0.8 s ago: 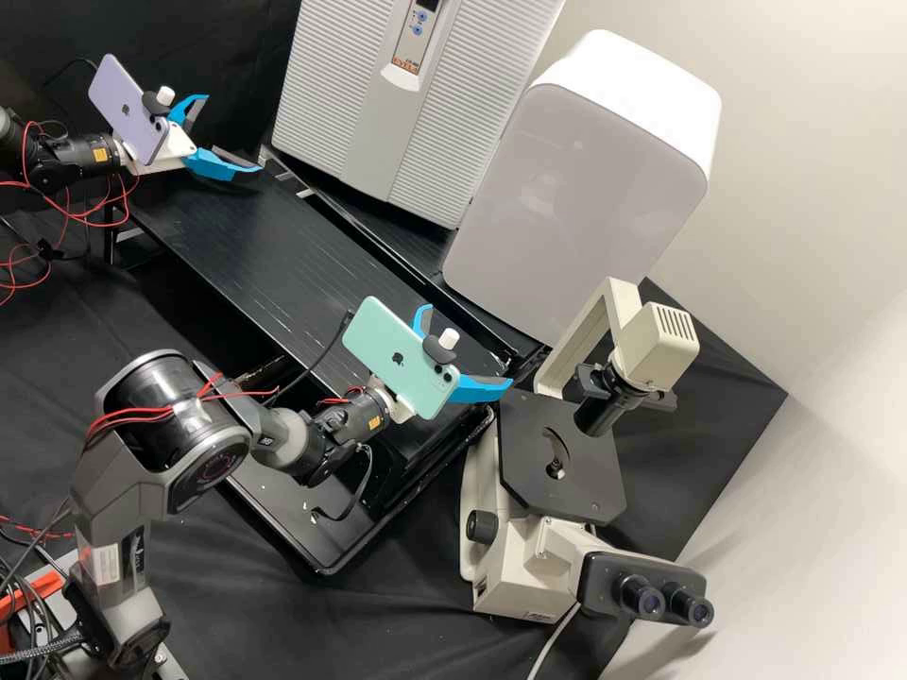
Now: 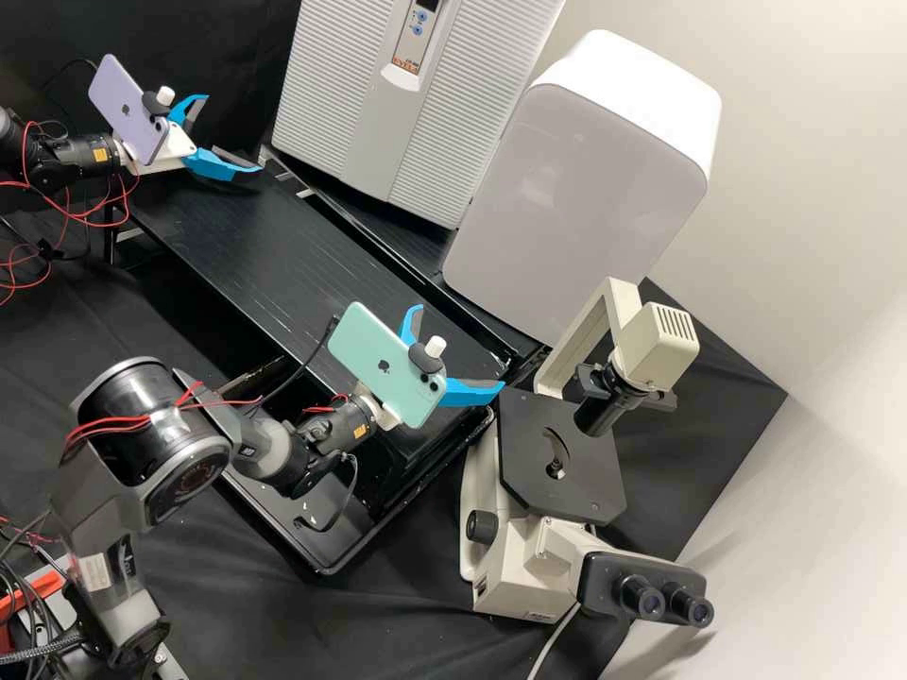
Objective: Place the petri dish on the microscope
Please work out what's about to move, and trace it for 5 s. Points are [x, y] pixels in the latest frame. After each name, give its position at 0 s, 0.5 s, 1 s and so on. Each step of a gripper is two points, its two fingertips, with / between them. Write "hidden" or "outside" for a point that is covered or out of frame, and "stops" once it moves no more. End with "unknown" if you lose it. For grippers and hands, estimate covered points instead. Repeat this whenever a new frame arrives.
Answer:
clear petri dish: hidden hidden [412, 371] [412, 369] [414, 368] [415, 368] [439, 380] [481, 408] [520, 434] [551, 453] [559, 461]
right gripper: [424, 306]/[505, 382] [391, 316]/[474, 390] [371, 321]/[456, 393] [381, 322]/[459, 389] [392, 326]/[459, 385] [395, 327]/[459, 384] [422, 337]/[483, 401] [467, 362]/[524, 433] [509, 388]/[563, 461] [542, 406]/[593, 483] [551, 412]/[602, 490]

